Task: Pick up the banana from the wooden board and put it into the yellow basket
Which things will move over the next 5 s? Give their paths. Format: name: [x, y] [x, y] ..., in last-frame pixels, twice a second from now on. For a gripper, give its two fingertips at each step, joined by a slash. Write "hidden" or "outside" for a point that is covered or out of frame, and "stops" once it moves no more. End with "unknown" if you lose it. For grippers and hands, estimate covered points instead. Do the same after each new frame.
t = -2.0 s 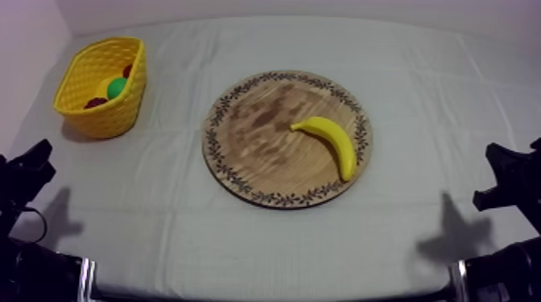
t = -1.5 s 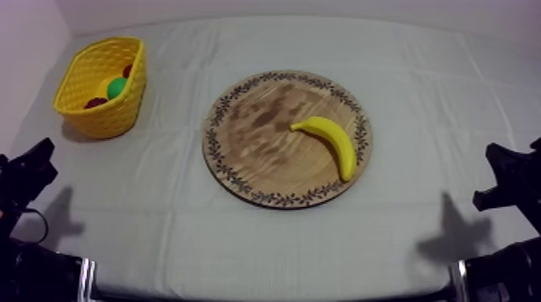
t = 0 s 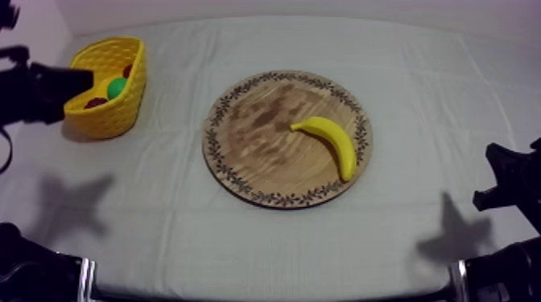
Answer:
robot's left gripper: [95, 85]/[95, 85] [179, 38]/[179, 38] [290, 50]/[290, 50] [332, 63]/[332, 63] [334, 60]/[334, 61] [335, 77]/[335, 79] [335, 52]/[334, 103] [335, 65]/[331, 130] [337, 106]/[331, 160] [331, 109]/[324, 157] [329, 111]/[323, 151]

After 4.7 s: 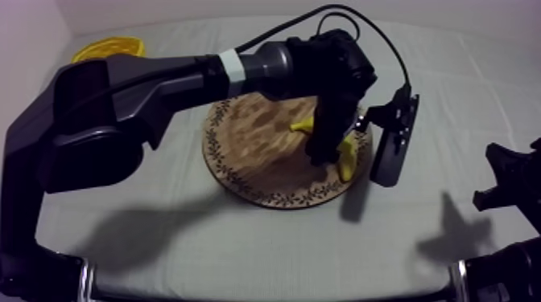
yellow banana: [333, 142] [338, 139] [343, 136] [359, 120] [371, 92] [359, 60] [295, 31] [221, 19] [162, 18] [122, 26] [86, 37]
robot's left gripper: [333, 110]/[325, 157] [327, 115]/[323, 147] [326, 122]/[323, 141] [342, 97]/[342, 119] [347, 77]/[350, 103] [326, 54]/[338, 77] [262, 36]/[279, 52] [201, 28]/[220, 35] [148, 27]/[168, 28] [101, 39]/[120, 35] [71, 49]/[90, 43]

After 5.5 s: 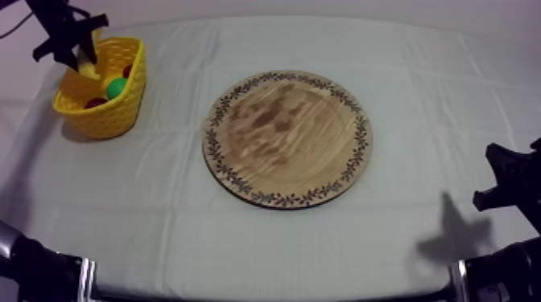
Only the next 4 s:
yellow banana: [90, 57] [96, 77] [101, 84] stops
robot's left gripper: [79, 69]/[97, 63] [86, 91]/[111, 85] [76, 95]/[118, 86] [70, 78]/[113, 68] [62, 70]/[96, 65] [52, 99]/[81, 97] [52, 142]/[65, 141] [58, 158]/[60, 158] [52, 150]/[52, 150]

